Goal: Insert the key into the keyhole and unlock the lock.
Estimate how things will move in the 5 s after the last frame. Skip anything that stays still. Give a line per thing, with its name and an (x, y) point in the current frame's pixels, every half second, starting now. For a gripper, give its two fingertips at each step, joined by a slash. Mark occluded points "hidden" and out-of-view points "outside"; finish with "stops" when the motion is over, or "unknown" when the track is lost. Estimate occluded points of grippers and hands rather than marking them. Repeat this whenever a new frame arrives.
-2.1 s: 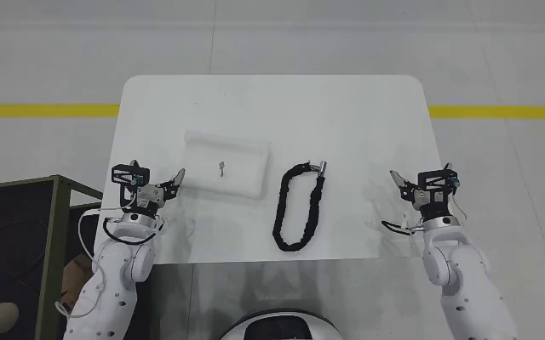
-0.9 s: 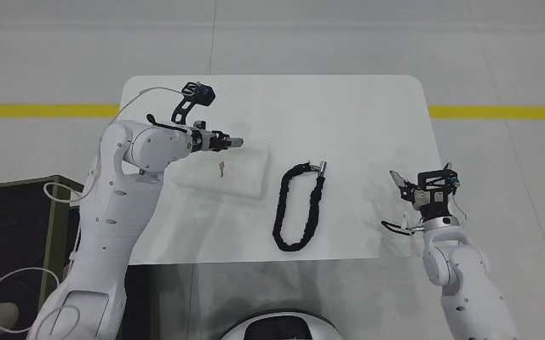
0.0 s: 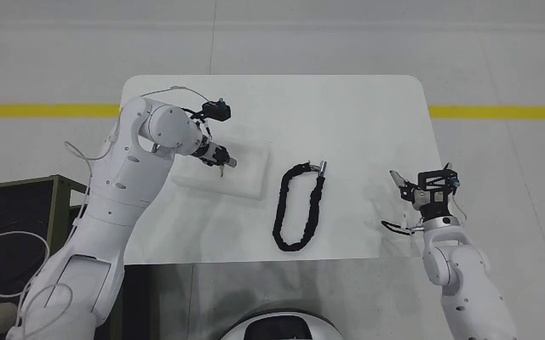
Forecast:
small silver key: (221, 168) (222, 167) (218, 160) (203, 138) (194, 114) stops
black chain lock: (300, 205) (300, 205) (300, 205) (300, 205) (300, 205) (300, 205) (300, 205) (300, 205) (300, 203) (300, 197) (300, 192)
robot's left gripper: (214, 156)/(238, 165) (221, 163)/(222, 163) (219, 148)/(220, 148) (206, 124)/(207, 124) (183, 113)/(183, 112) stops
robot's right gripper: (390, 173)/(446, 166) (390, 173)/(446, 166) (390, 173)/(446, 166) (390, 173)/(446, 166) (390, 173)/(446, 166) (348, 161)/(398, 144) (321, 159)/(363, 145) (299, 193)/(339, 188) (305, 189)/(334, 186) (319, 184)/(320, 184) (319, 163)/(320, 163)

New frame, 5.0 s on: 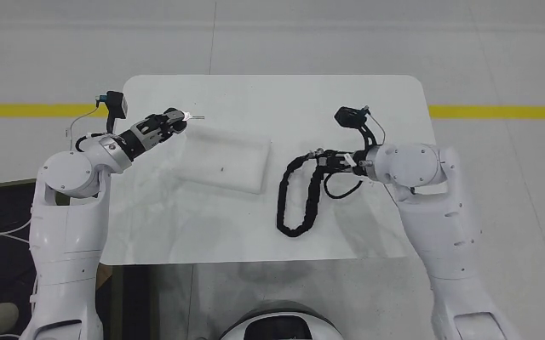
black chain lock: (300, 192) (300, 204) (304, 207) (303, 210) (303, 210) (302, 205) (300, 194) (299, 192) (307, 199) (315, 194) (321, 190)
robot's right gripper: (319, 163)/(320, 163) (320, 179)/(320, 179) (332, 187)/(333, 186) (316, 196)/(341, 187) (312, 197)/(349, 183) (328, 188)/(328, 188) (313, 166)/(314, 166) (309, 173)/(309, 173) (338, 176)/(339, 175) (340, 168)/(359, 163) (337, 164)/(372, 153)

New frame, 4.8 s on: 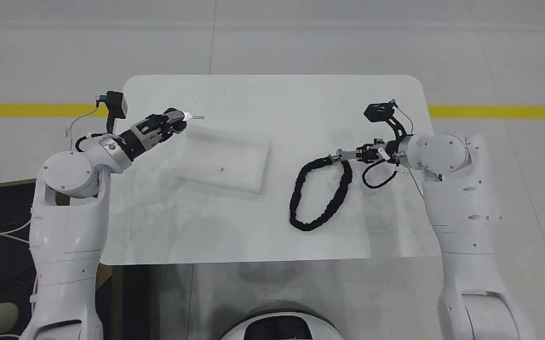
small silver key: (193, 116) (193, 116) (193, 116) (193, 116) (193, 116) (195, 116) (220, 117) (243, 129) (216, 109) (238, 133) (243, 137)
black chain lock: (321, 190) (321, 190) (321, 189) (324, 172) (318, 154) (318, 145) (335, 146) (311, 149) (293, 173) (297, 186) (313, 183)
robot's left gripper: (183, 113)/(183, 112) (183, 113)/(183, 112) (183, 113)/(183, 112) (183, 113)/(183, 112) (183, 113)/(183, 112) (183, 113)/(183, 112) (208, 113)/(208, 112) (233, 126)/(233, 126) (203, 105)/(203, 105) (231, 134)/(231, 134) (231, 134)/(231, 134)
robot's right gripper: (341, 157)/(374, 150) (331, 171)/(359, 158) (346, 164)/(347, 163) (349, 142)/(350, 142) (340, 134)/(340, 134) (349, 125)/(348, 125) (381, 124)/(379, 124) (349, 129)/(347, 130) (309, 153)/(309, 153) (305, 175)/(305, 175) (323, 183)/(323, 183)

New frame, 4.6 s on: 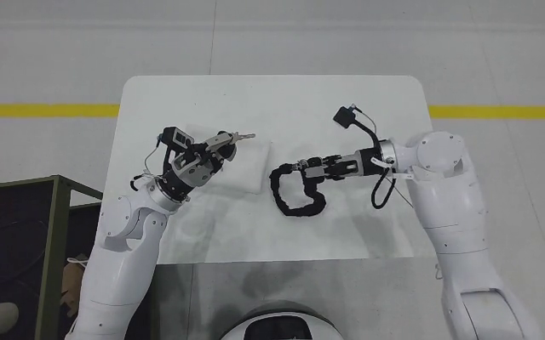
black chain lock: (298, 188) (316, 183) (333, 178) (348, 174) (340, 177) (306, 175) (306, 196) stops
robot's right gripper: (304, 175)/(305, 175) (341, 168)/(341, 167) (338, 153)/(339, 152) (353, 147)/(354, 146) (325, 174)/(325, 173) (310, 167)/(310, 167) (326, 181)/(327, 181) (321, 190)/(342, 165) (318, 189)/(327, 176) (317, 192)/(327, 179) (320, 184)/(321, 184)

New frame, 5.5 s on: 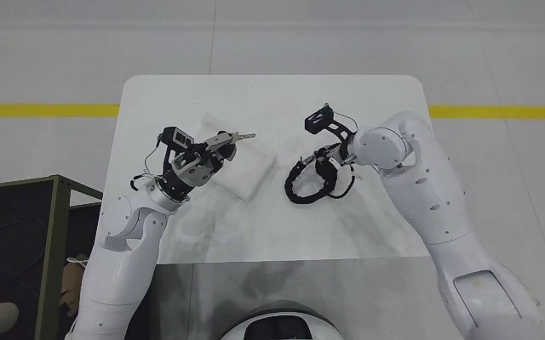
small silver key: (243, 137) (243, 137) (243, 137) (243, 137) (245, 140) (250, 140) (255, 141) (256, 142) (256, 141) (254, 148) (255, 155)
black chain lock: (312, 176) (305, 139) (318, 148) (306, 156) (299, 155) (289, 151) (283, 156) (282, 156) (280, 157) (294, 156) (291, 160)
robot's left gripper: (231, 134)/(231, 134) (231, 134)/(231, 134) (231, 134)/(231, 134) (231, 134)/(231, 134) (233, 140)/(233, 140) (237, 138)/(237, 138) (243, 140)/(243, 140) (242, 141)/(242, 140) (245, 142)/(244, 142) (243, 148)/(243, 148) (245, 154)/(245, 154)
robot's right gripper: (320, 162)/(321, 162) (321, 134)/(322, 134) (324, 132)/(324, 132) (311, 139)/(310, 139) (304, 141)/(304, 141) (294, 137)/(293, 137) (288, 141)/(288, 141) (287, 141)/(287, 141) (284, 145)/(283, 145) (295, 141)/(295, 141) (292, 145)/(292, 145)

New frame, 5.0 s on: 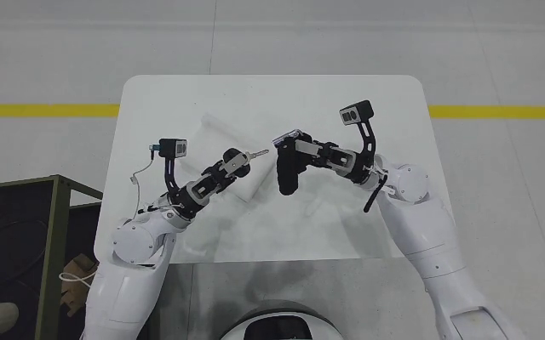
black chain lock: (291, 160) (288, 161) (286, 160) (284, 163) (283, 168) (284, 174) (282, 179) (283, 178) (286, 172) (288, 166) (289, 166)
robot's left gripper: (245, 154)/(245, 154) (248, 151)/(248, 151) (249, 151)/(249, 151) (252, 153)/(252, 153) (254, 153)/(254, 153) (256, 156)/(256, 156) (254, 158)/(254, 158) (254, 160)/(254, 160) (254, 161)/(251, 161) (246, 155)/(222, 145) (239, 152)/(220, 150)
robot's right gripper: (292, 145)/(292, 145) (289, 146)/(289, 146) (288, 146)/(288, 146) (286, 149)/(286, 149) (285, 151)/(285, 151) (286, 153)/(286, 153) (285, 154)/(285, 154) (284, 161)/(284, 160) (284, 161)/(284, 161) (288, 144)/(287, 144) (291, 142)/(290, 142)

